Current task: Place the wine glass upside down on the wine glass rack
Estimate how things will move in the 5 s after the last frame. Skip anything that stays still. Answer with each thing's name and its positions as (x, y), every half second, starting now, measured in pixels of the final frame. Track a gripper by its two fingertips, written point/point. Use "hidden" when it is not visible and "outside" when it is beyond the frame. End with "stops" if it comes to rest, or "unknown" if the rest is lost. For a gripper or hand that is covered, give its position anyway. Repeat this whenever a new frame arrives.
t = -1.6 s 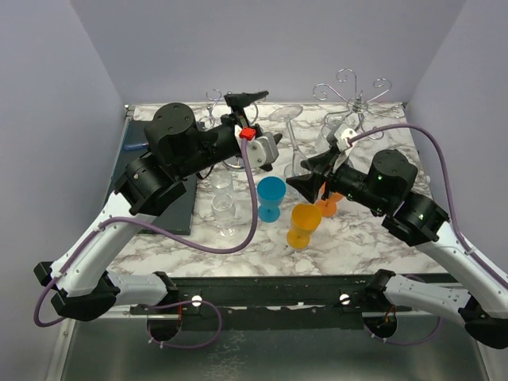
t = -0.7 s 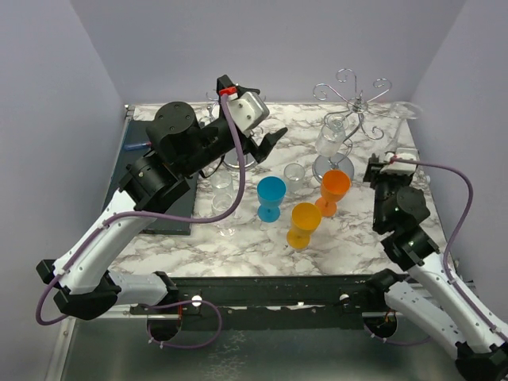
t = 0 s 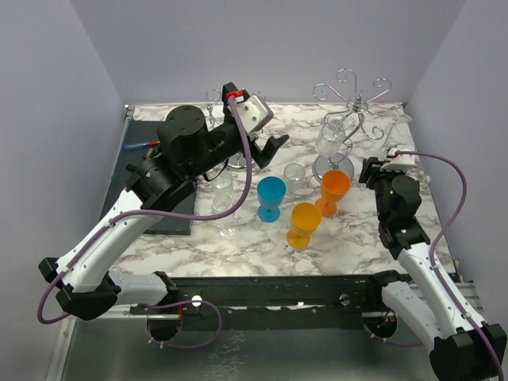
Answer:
clear long-stemmed wine glass: (388, 147) (380, 146) (371, 145) (368, 146) (367, 149) (369, 152) (372, 154) (371, 154) (369, 153) stops
robot's left gripper: (263, 101)/(288, 135) (261, 105)/(286, 139) (261, 110)/(285, 145) (260, 111)/(284, 145) (260, 110)/(284, 144) (261, 110)/(285, 144) (263, 110)/(286, 144) (263, 110)/(287, 144) (262, 109)/(287, 143) (270, 98)/(297, 128) (287, 83)/(316, 108)
robot's right gripper: (367, 158)/(385, 160) (360, 158)/(377, 158) (354, 153)/(371, 152) (352, 152)/(369, 147) (351, 159)/(368, 153) (355, 162)/(372, 157) (360, 163)/(378, 161) (358, 165)/(387, 163) (361, 162)/(393, 161) (375, 139)/(409, 135) (369, 77)/(398, 81)

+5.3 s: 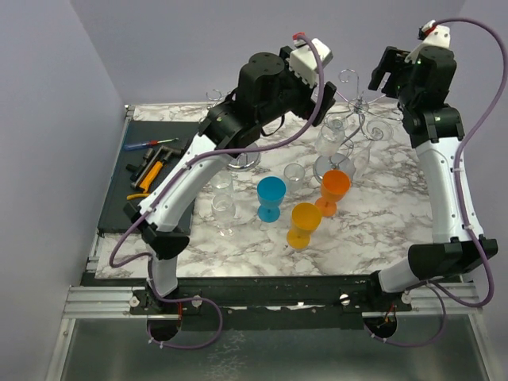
robot's left gripper: (307, 76)/(334, 99) (307, 76)/(328, 90) (317, 85)/(336, 99) (317, 80)/(330, 90) (311, 96)/(317, 101) (313, 92)/(318, 97) (313, 90)/(318, 94) (305, 84)/(314, 94) (282, 58)/(304, 78) (326, 76)/(342, 100) (344, 93)/(360, 113)
robot's right gripper: (376, 71)/(404, 77) (399, 96)/(420, 107) (402, 109)/(414, 117) (405, 111)/(408, 113) (404, 112)/(406, 113) (404, 114)/(405, 115) (403, 121)/(404, 122) (398, 113)/(409, 123) (401, 99)/(415, 111) (399, 88)/(410, 100) (396, 89)/(401, 95)

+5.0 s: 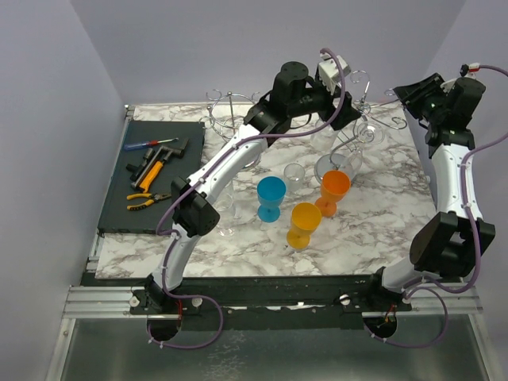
clear long-stemmed wine glass: (359, 153) (359, 154) (358, 156) (355, 158) (352, 156) (349, 154) (344, 151) (338, 152) (339, 154) (342, 153) (343, 152)
orange wine glass: (333, 192) (333, 192) (332, 193) (330, 194) (329, 192) (328, 192) (326, 192) (331, 191) (337, 195) (348, 213) (357, 227)
robot's left gripper: (344, 93)/(360, 113) (354, 87)/(368, 104) (359, 97)/(365, 105) (359, 95)/(364, 101) (362, 94)/(365, 97) (363, 94)/(366, 97) (364, 93)/(366, 96) (344, 76)/(347, 79) (366, 95)/(368, 99) (361, 91)/(368, 104) (347, 78)/(365, 105)
robot's right gripper: (396, 89)/(401, 96) (396, 92)/(398, 94) (398, 95)/(400, 97) (401, 98)/(402, 100) (406, 101)/(408, 102) (410, 105)/(411, 106) (416, 111)/(417, 112) (433, 124)/(433, 124) (430, 117)/(432, 119) (422, 106)/(430, 116) (421, 102)/(438, 119)

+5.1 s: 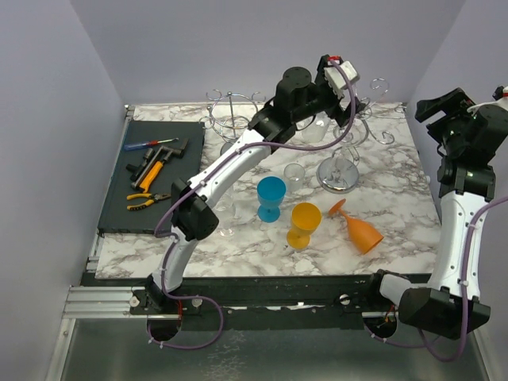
orange wine glass: (358, 229) (360, 227) (363, 225) (365, 223) (363, 225) (369, 221) (376, 214) (373, 217) (365, 224) (364, 224) (373, 219)
robot's left gripper: (345, 76)/(364, 103) (306, 61)/(331, 89) (260, 103)/(284, 125) (207, 111)/(234, 126) (171, 152)/(194, 156) (196, 164)/(215, 167) (202, 170)/(219, 173) (204, 170)/(220, 174) (202, 161)/(223, 168) (203, 171)/(218, 178) (207, 170)/(218, 176)
robot's right gripper: (421, 102)/(440, 119) (418, 102)/(438, 121) (411, 98)/(432, 115) (319, 83)/(352, 86) (271, 112)/(302, 103) (259, 124)/(291, 117) (251, 128)/(283, 120) (251, 135)/(283, 128) (257, 134)/(290, 127) (262, 137)/(294, 131) (262, 139)/(293, 135)

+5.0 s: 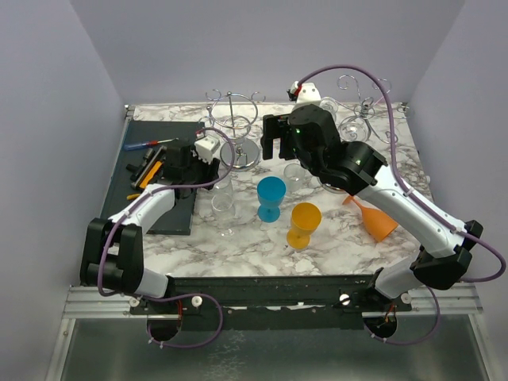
clear ribbed goblet: (222, 190) (217, 196) (197, 172) (195, 151) (208, 152) (214, 152) (220, 153) (225, 154) (243, 159) (256, 158) (263, 158)
robot's left gripper: (207, 170)/(218, 177) (209, 185)/(211, 186) (197, 161)/(199, 163) (186, 143)/(189, 145) (196, 144)/(199, 146) (198, 143)/(201, 144) (206, 139)/(209, 141) (212, 132)/(231, 142) (198, 123)/(229, 144) (219, 137)/(244, 160) (240, 146)/(250, 160)
robot's right gripper: (262, 139)/(293, 135) (262, 139)/(292, 134) (246, 132)/(277, 125) (210, 152)/(241, 140) (198, 154)/(225, 146) (206, 150)/(226, 145) (220, 143)/(223, 142) (234, 149)/(236, 149) (256, 157)/(258, 156) (275, 154)/(277, 153) (278, 153)/(280, 152)

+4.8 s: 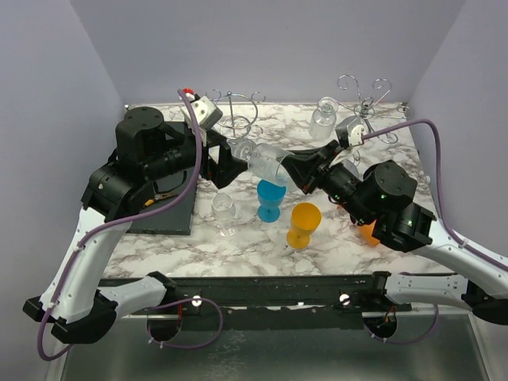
clear ribbed goblet: (263, 160) (263, 155) (256, 154) (246, 157) (241, 161) (252, 164) (290, 155) (324, 119) (375, 87) (429, 91) (429, 133)
robot's left gripper: (228, 139)/(250, 164) (248, 151)/(250, 154) (241, 135)/(242, 138) (235, 135)/(236, 138) (232, 135)/(233, 138) (238, 139)/(240, 146) (242, 125)/(248, 163) (244, 116)/(256, 155) stops
robot's right gripper: (279, 154)/(281, 152) (277, 150)/(278, 148) (269, 178)/(292, 157) (249, 175)/(272, 151) (231, 189)/(251, 168) (238, 191)/(252, 171) (286, 174)/(306, 158) (318, 140)/(345, 132) (350, 105)/(379, 101) (406, 102)/(431, 109) (406, 145)/(429, 155)

